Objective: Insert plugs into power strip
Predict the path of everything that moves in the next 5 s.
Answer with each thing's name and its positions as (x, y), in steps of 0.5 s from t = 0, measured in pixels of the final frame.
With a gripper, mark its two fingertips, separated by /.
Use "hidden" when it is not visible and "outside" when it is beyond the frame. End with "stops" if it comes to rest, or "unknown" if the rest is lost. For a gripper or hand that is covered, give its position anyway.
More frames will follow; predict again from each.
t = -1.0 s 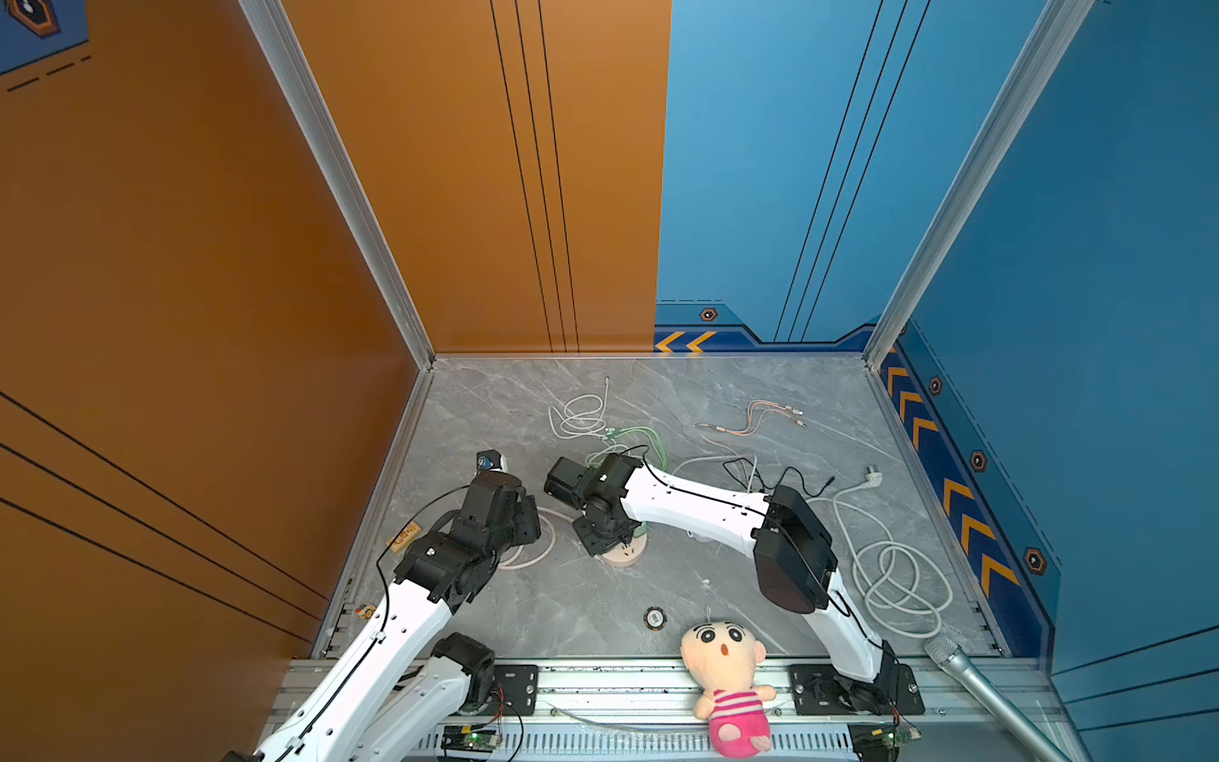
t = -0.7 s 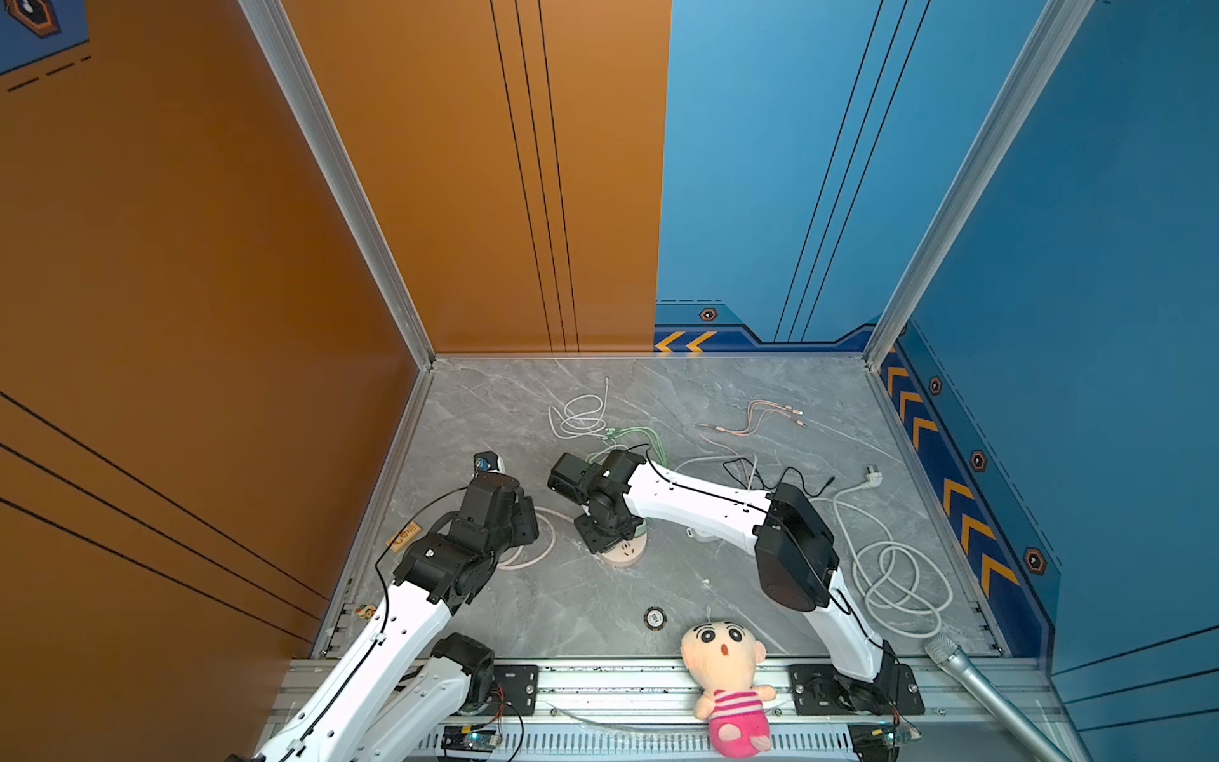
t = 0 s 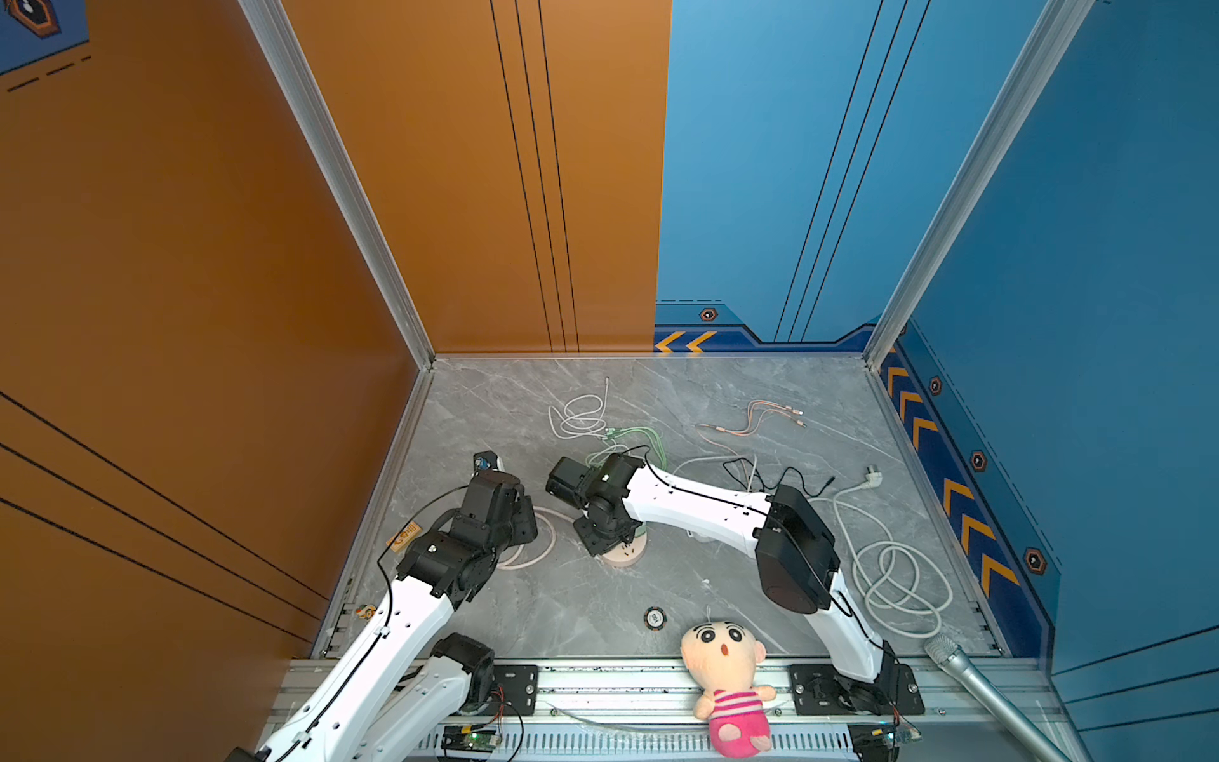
robot's right gripper: (603, 546)/(614, 539) (605, 549)/(616, 542) (603, 550)/(614, 543) (602, 547)/(613, 539) (602, 542)/(613, 536) (602, 536)/(613, 530) (597, 534)/(612, 527) (594, 533)/(616, 522) (592, 539)/(623, 522) (586, 551)/(617, 531) (606, 555)/(640, 533)

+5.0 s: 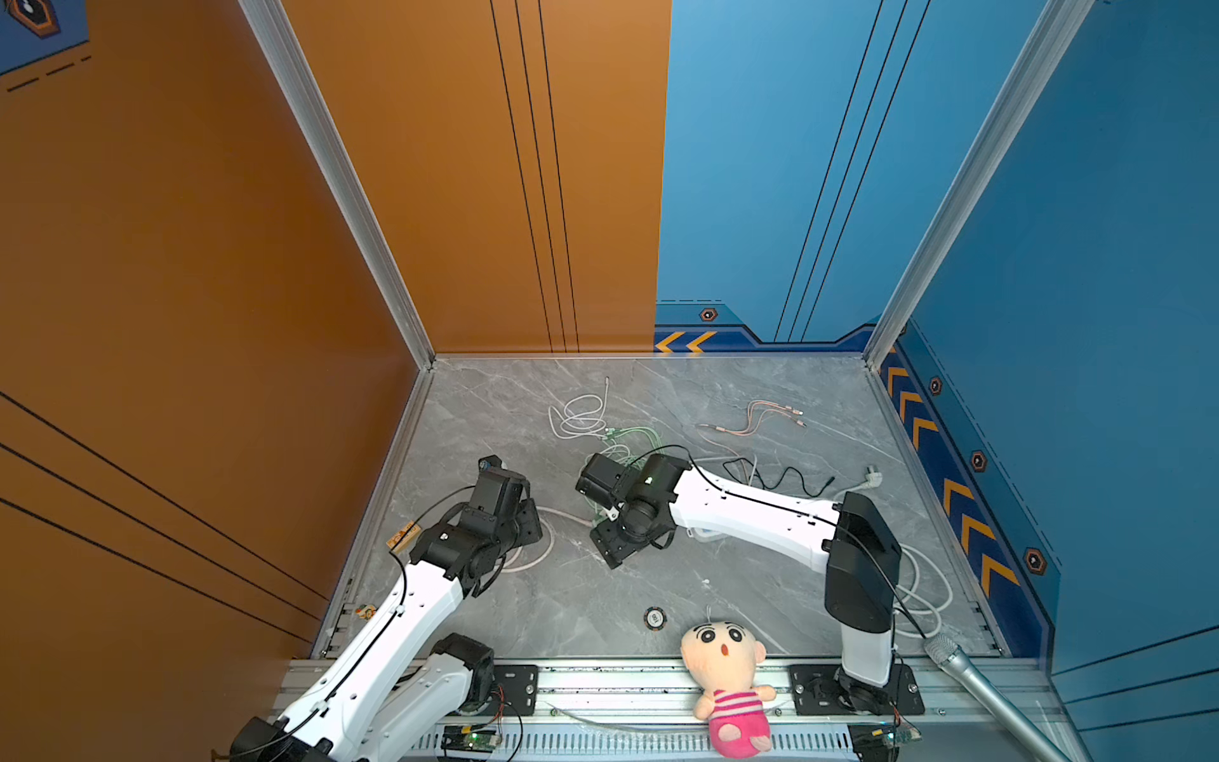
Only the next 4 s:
robot's left gripper: (507, 522)/(535, 514) (507, 483)/(538, 479) (471, 450)/(524, 442) (443, 445)/(492, 431) (441, 455)/(488, 447) (469, 460)/(514, 460) (483, 451)/(528, 453) (468, 465)/(514, 460) (468, 463)/(514, 459)
robot's right gripper: (606, 555)/(640, 533) (636, 496)/(673, 475) (744, 430)/(793, 428) (801, 427)/(848, 437) (796, 441)/(841, 449) (787, 458)/(833, 462) stops

